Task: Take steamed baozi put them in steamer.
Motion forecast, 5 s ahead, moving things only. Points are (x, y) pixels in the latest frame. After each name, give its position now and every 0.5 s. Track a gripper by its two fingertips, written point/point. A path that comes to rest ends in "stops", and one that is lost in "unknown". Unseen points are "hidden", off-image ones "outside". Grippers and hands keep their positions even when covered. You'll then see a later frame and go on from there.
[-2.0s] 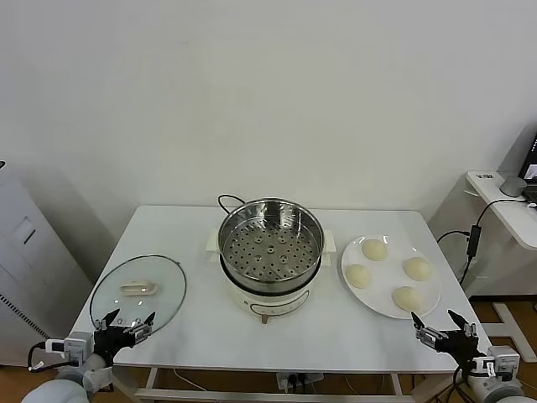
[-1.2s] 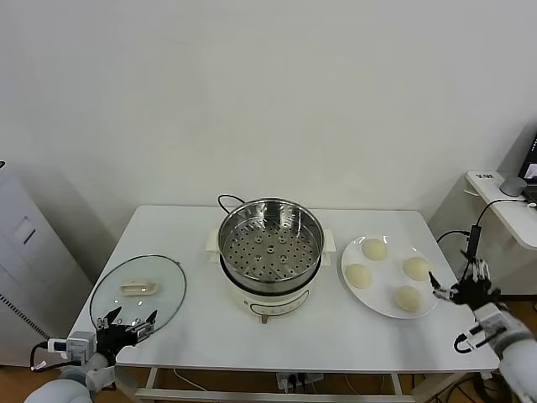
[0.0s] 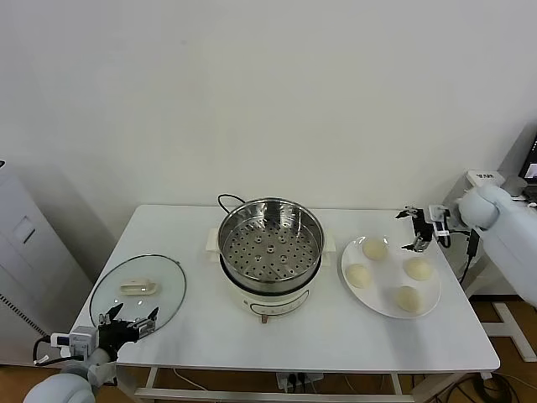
white baozi: (374, 249) (374, 249) (374, 249) (369, 238) (357, 212) (345, 186) (300, 188) (280, 209) (271, 223) stops
right gripper: (401, 248)/(395, 217) (387, 253)/(378, 226) (382, 258)/(373, 232) (374, 250)/(365, 226) (361, 221)/(352, 202) (348, 192)/(340, 177) (306, 190)/(291, 182) (289, 209)/(270, 205) (281, 223)/(261, 219) (282, 227)/(258, 222) (296, 220)/(261, 210)

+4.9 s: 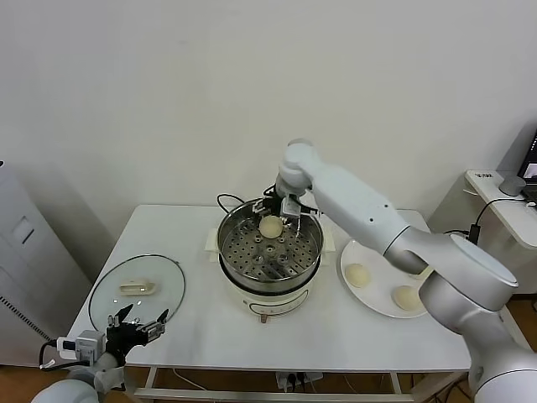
white baozi: (357, 275) (357, 275) (357, 275) (357, 275) (357, 275) (357, 275) (357, 273) (359, 246) (336, 208) (278, 214) (251, 230)
right gripper: (290, 225)/(254, 214) (318, 202)/(286, 192) (365, 228)/(336, 207) (372, 256)/(352, 229) (368, 276)/(353, 249) (362, 285)/(351, 261) (360, 282)/(353, 262) (362, 256)/(355, 236) (337, 219)/(333, 196) (278, 224)/(276, 203) (251, 240)/(253, 219)

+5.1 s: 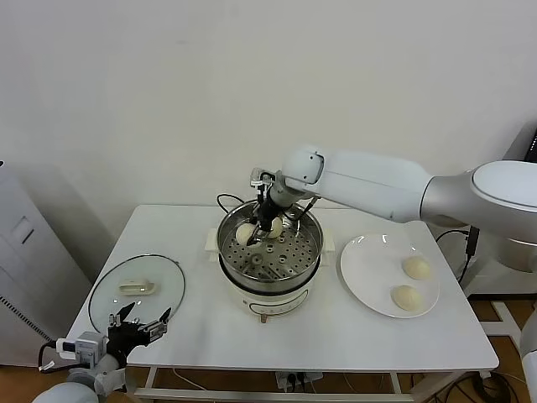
white baozi: (248, 234) (246, 243) stops
white baozi: (407, 298) (407, 298) (407, 298) (407, 298) (407, 298) (407, 298) (407, 298) (407, 298) (402, 278) (362, 250) (301, 225)
right gripper: (248, 244)/(250, 222) (245, 254)/(248, 230) (300, 256)/(296, 230) (354, 257)/(345, 229) (402, 264)/(387, 234) (417, 287)/(400, 259) (412, 303)/(398, 275) (410, 306)/(401, 284) (406, 286)/(398, 267) (369, 255)/(357, 240) (311, 227)/(293, 217)

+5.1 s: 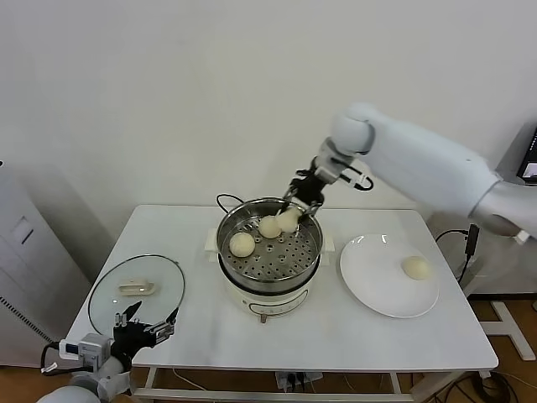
white baozi: (289, 220) (272, 246) (266, 266) stops
white baozi: (416, 268) (416, 268) (416, 268) (416, 268) (416, 268) (416, 268) (416, 268) (416, 268) (416, 268) (416, 267) (410, 251)
right gripper: (300, 222)/(280, 212) (284, 246)/(262, 242) (277, 267)/(254, 266) (284, 257)/(250, 255) (336, 225)/(304, 212) (386, 234)/(359, 213) (417, 259)/(398, 234) (424, 275)/(408, 249) (425, 279)/(412, 253) (422, 275)/(414, 255) (413, 259)/(408, 241)

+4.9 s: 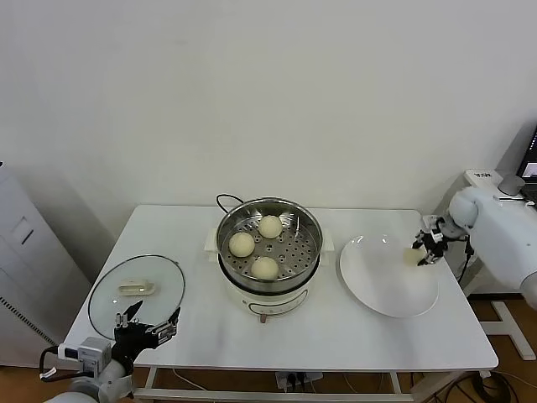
white baozi: (415, 256) (381, 218) (340, 202) (305, 215) (297, 234) (296, 244) stops
left gripper: (143, 301)/(180, 306) (143, 299)/(180, 306) (144, 300)/(181, 306) (144, 299)/(181, 306) (143, 300)/(180, 306) (142, 300)/(180, 306) (140, 299)/(177, 305) (133, 297)/(170, 302) (122, 292)/(160, 298) (107, 287)/(143, 300) (114, 280)/(136, 297)
right gripper: (418, 264)/(412, 247) (382, 226)/(381, 207) (340, 212)/(342, 192) (308, 224)/(309, 203) (299, 243)/(302, 222) (298, 252)/(298, 227) (296, 234)/(294, 207) (305, 198)/(312, 177) (327, 176)/(349, 159) (372, 211)/(402, 203) (381, 235)/(411, 230)

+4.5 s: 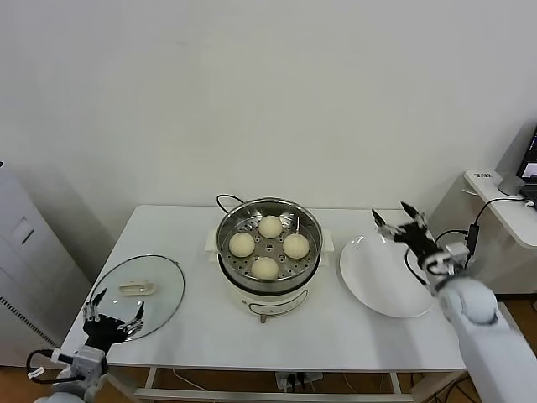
glass lid with cream handle: (137, 296) (137, 296) (137, 296) (137, 296) (137, 296) (131, 286) (125, 275) (128, 242) (175, 228) (209, 227) (244, 226)
left gripper: (107, 288)/(143, 301) (114, 280)/(136, 297) (121, 273)/(129, 294) (126, 267)/(132, 290) (131, 261)/(134, 285) (129, 256)/(130, 274) (127, 251)/(125, 263) (127, 215)/(127, 227) (175, 199)/(175, 211) (210, 198)/(210, 209) (245, 196)/(245, 207)
right gripper: (372, 209)/(401, 201) (381, 233)/(410, 228) (389, 258)/(420, 255) (389, 262)/(420, 259) (389, 266)/(420, 263) (391, 264)/(421, 262) (392, 263)/(422, 260) (394, 259)/(425, 255) stops

